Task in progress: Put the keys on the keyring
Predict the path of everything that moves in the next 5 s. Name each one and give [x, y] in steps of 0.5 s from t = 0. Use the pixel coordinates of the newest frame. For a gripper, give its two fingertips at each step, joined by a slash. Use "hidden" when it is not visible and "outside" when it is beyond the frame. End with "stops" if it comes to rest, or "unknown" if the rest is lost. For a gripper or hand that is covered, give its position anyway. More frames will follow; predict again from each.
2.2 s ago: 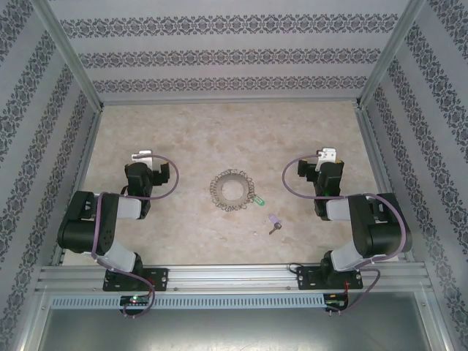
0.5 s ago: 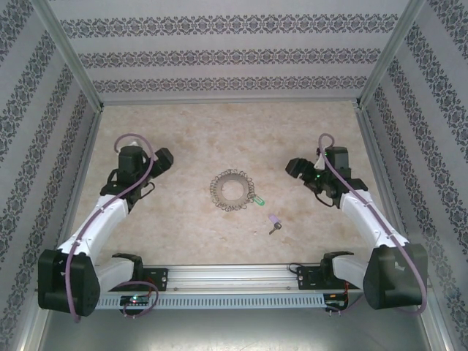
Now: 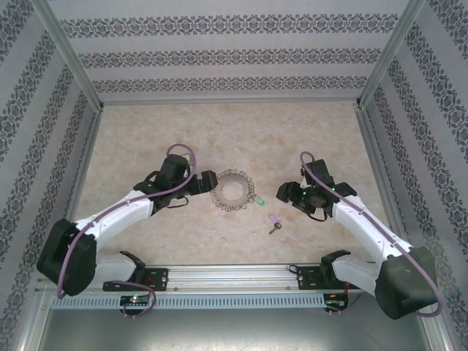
metal disc with keyrings: [232, 190] [232, 190] [232, 190] [232, 190] [232, 190] [232, 190] [232, 190] [233, 190] [235, 187] [236, 178] [233, 163]
green key tag: [258, 200] [258, 200] [258, 200] [258, 200] [258, 200] [258, 200] [258, 200] [259, 200] [256, 199] hidden [250, 173]
robot's left gripper: [193, 185]/[214, 180] [205, 186]/[228, 183] [207, 187]/[225, 181] [209, 190]/[225, 185] [210, 190]/[226, 185] [211, 190]/[226, 186] [213, 190]/[226, 185] [217, 189]/[227, 186] [217, 189]/[226, 186] [212, 185]/[224, 181] [199, 159]/[214, 151]
robot's right gripper: [280, 196]/[293, 204] [260, 200]/[273, 205] [253, 184]/[263, 190] [248, 186]/[258, 192] [247, 187]/[257, 192] [247, 186]/[256, 191] [241, 183]/[249, 188] [241, 183]/[249, 188] [244, 184]/[248, 186] [246, 177]/[248, 178] [243, 157]/[244, 158]

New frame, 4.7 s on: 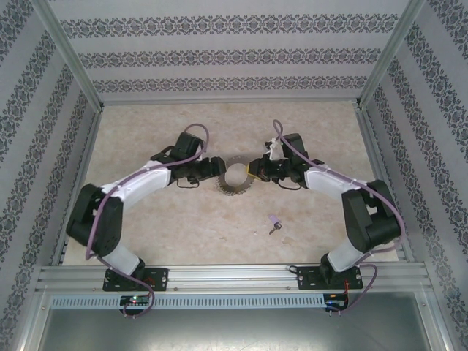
metal disc with keyrings: [236, 175] [230, 155] [230, 153] [231, 150] [228, 151] [222, 159] [222, 160] [221, 159] [220, 158] stops
green key tag: hidden [250, 173] [252, 170] [251, 168] [249, 169] [244, 179] [241, 182] [241, 178] [241, 175] stops
robot's left gripper: [207, 177]/[223, 171] [210, 155]/[219, 148] [216, 148]/[218, 147] [216, 147]/[216, 146] [211, 143]/[212, 142] [205, 154]/[206, 154] [206, 156]/[206, 156] [204, 154]/[205, 154] [202, 153]/[203, 153] stops
robot's right gripper: [246, 172]/[247, 173] [242, 151]/[243, 152] [243, 149]/[243, 149] [249, 139]/[252, 143] [271, 152]/[278, 148] [250, 189]/[254, 181] [243, 186]/[245, 183] [237, 186]/[239, 182] [237, 187]/[240, 182] [236, 189]/[238, 184] [235, 184]/[238, 178]

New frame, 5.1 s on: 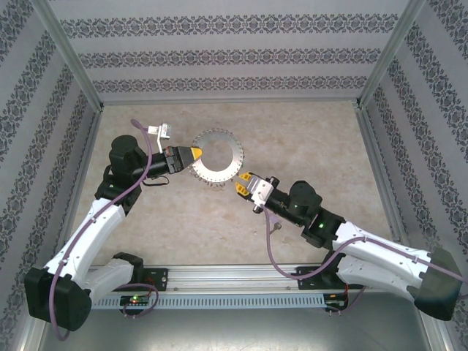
metal disc with keyrings: [217, 156] [217, 157] [217, 157] [217, 157] [216, 156] [216, 157] [216, 157] [218, 161] [220, 166] [222, 172] [217, 180]
green key tag: [238, 175] [238, 175] [241, 172] [241, 171] [240, 171] [240, 171] hidden hidden hidden [222, 153] [217, 160]
robot's left gripper: [200, 153]/[201, 153] [200, 153]/[200, 153] [200, 154]/[200, 153] [199, 153]/[200, 153] [199, 153]/[200, 153] [199, 154]/[200, 154] [199, 154]/[200, 154] [197, 155]/[198, 155] [198, 165]/[201, 161] [195, 171]/[200, 167] [202, 164]/[207, 168]
robot's right gripper: [236, 183]/[239, 177] [237, 182]/[240, 177] [237, 183]/[240, 178] [234, 184]/[236, 180] [235, 182]/[238, 177] [235, 178]/[237, 174] [236, 176]/[237, 174] [237, 175]/[237, 175] [240, 167]/[240, 167] [239, 169]/[239, 169] [232, 176]/[232, 176]

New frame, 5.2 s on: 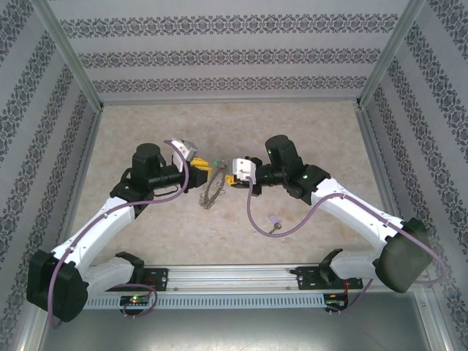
metal disc with keyrings: [215, 184] [234, 187] [226, 189] [221, 191] [226, 190] [229, 189] [226, 192] stops
robot's left gripper: [208, 165]/[213, 171] [218, 169]/[220, 177] [223, 179]/[224, 186] [225, 183]/[225, 186] [225, 183]/[225, 183] [224, 180]/[224, 181] [222, 181]/[223, 181] [221, 184]/[221, 185] stops
robot's right gripper: [227, 180]/[227, 180] [228, 182]/[228, 182] [227, 184]/[227, 183] [227, 184]/[227, 183] [227, 185]/[227, 182] [231, 181]/[231, 174] [253, 165]/[259, 161] [281, 215]/[289, 218] [278, 223]/[285, 226] [277, 223]/[281, 225] [279, 222]/[282, 224]

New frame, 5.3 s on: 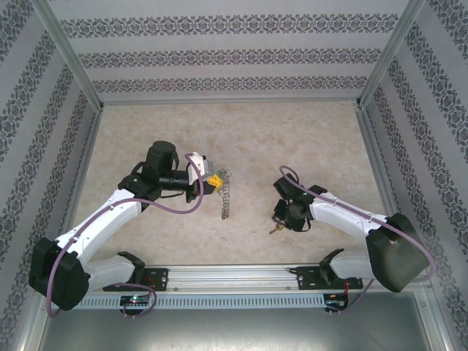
metal disc with keyrings: [224, 193] [225, 194] [226, 194] [226, 195] [227, 198] [231, 202] [227, 199] [226, 197] [224, 199] [223, 201] [221, 202]
key with purple tag: [276, 224] [276, 224] [276, 225] [270, 220] [257, 208] [249, 201] [260, 209] [259, 216] [254, 209] [249, 201] [249, 201]
robot's left gripper: [222, 185]/[222, 185] [222, 185]/[222, 185] [222, 185]/[222, 185] [222, 185]/[222, 185] [223, 186]/[223, 187] [228, 193]/[228, 194] [224, 189]/[224, 190] [224, 189]/[224, 189] [219, 193]/[219, 194] stops
robot's right gripper: [279, 222]/[282, 224] [279, 222]/[282, 224] [280, 222]/[282, 224] [281, 217]/[281, 217] [265, 193]/[265, 192] [250, 199]/[250, 199] [269, 197]/[269, 197] [263, 220]/[263, 220] [249, 202]/[249, 202] [247, 198]/[248, 198] [244, 198]/[247, 198]

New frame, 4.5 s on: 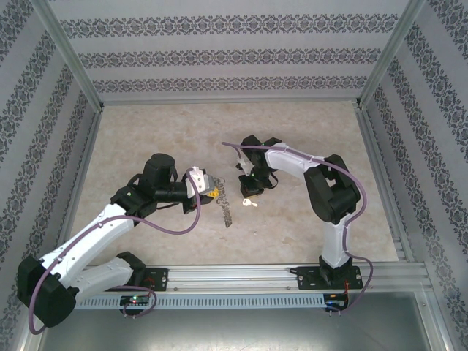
key with purple tag: [249, 201] [249, 201] [249, 201] [249, 201] [249, 202] hidden [250, 192] [237, 192] [231, 188] stops
robot's left gripper: [218, 194]/[218, 195] [218, 194]/[218, 195] [218, 194]/[218, 194] [218, 193]/[218, 194] [218, 193]/[218, 194] [218, 193]/[219, 194] [224, 190]/[224, 191] stops
robot's right gripper: [247, 198]/[248, 198] [244, 198]/[247, 198] [245, 197]/[248, 197] [245, 199]/[247, 198] [247, 199]/[247, 199] [256, 181]/[256, 181] [249, 188]/[249, 188] [235, 187]/[236, 187] [230, 186]/[230, 185] stops

